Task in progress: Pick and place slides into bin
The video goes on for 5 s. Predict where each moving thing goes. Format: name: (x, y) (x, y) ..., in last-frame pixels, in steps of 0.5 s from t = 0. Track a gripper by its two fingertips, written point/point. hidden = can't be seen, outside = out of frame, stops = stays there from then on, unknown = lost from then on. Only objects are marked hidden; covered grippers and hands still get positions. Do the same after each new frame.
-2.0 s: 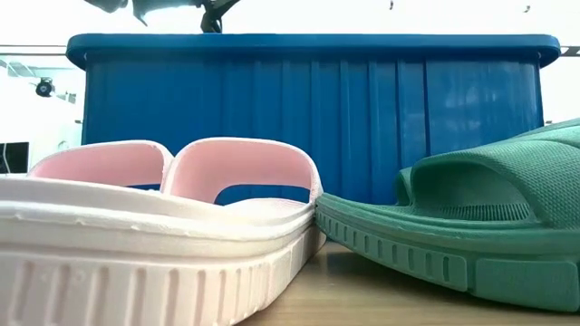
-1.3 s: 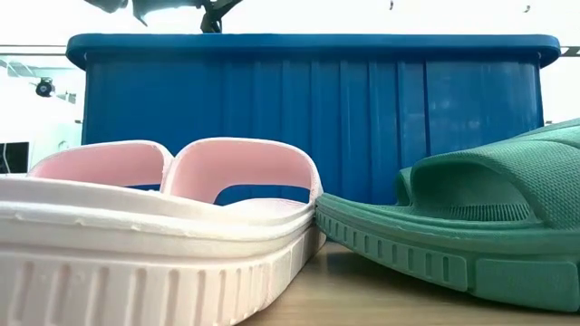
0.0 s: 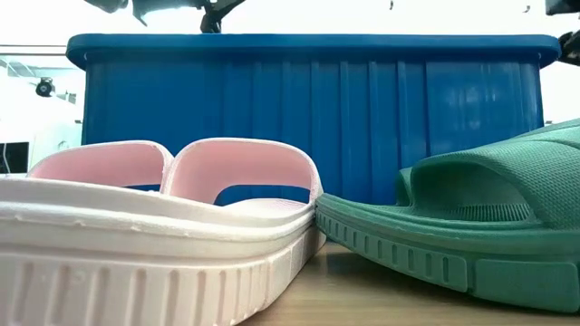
right gripper: outside outside (567, 97)/(578, 95) outside outside outside outside outside outside (446, 43)/(462, 45) (467, 113)/(489, 116)

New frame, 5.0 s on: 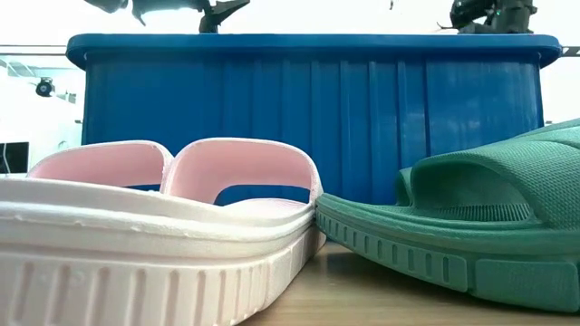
blue plastic bin: (313, 136) (313, 136) (313, 136) (313, 136) (313, 136) (313, 136) (313, 136) (313, 136) (313, 136) (309, 135) (299, 133)
right gripper: (467, 113)/(489, 116) (478, 160)/(507, 163) (482, 178)/(514, 181) (487, 185)/(518, 187) (489, 191)/(521, 193) stops

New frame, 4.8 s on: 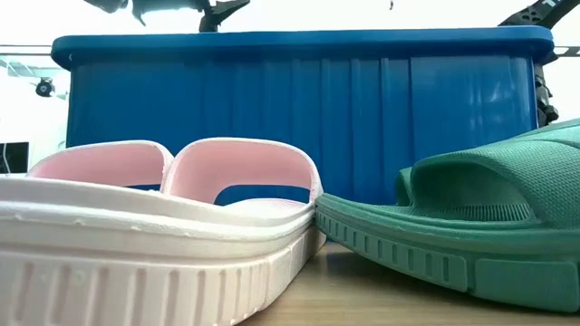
blue plastic bin: (303, 133) (294, 132) (274, 130) (267, 130) (259, 130) (253, 130) (252, 130) (251, 130) (251, 130) (253, 129) (258, 127)
right gripper: (489, 195)/(521, 197) (489, 195)/(521, 197) (494, 195)/(526, 197) (497, 195)/(530, 197) (500, 195)/(535, 197) (503, 195)/(540, 197) (506, 195)/(542, 197) (507, 195)/(544, 197) (510, 196)/(546, 198) (514, 197)/(550, 199) (519, 197)/(555, 199)

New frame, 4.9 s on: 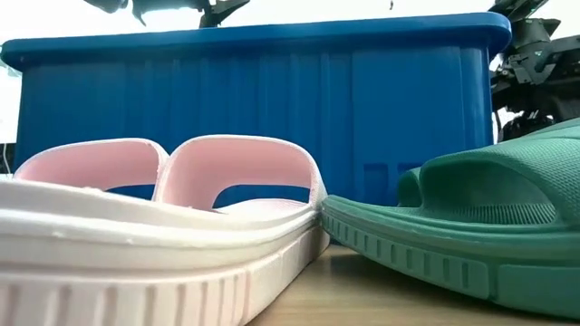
green slide: (478, 226) (482, 229) (485, 232) stops
right gripper: (517, 197)/(553, 199) (527, 196)/(562, 197) (537, 195)/(570, 196) (546, 191)/(576, 191) (551, 183)/(577, 183) (556, 174)/(578, 174) (551, 187)/(577, 187) (548, 197)/(574, 197) (551, 194)/(570, 194) (557, 146)/(571, 144) (560, 86)/(575, 81)

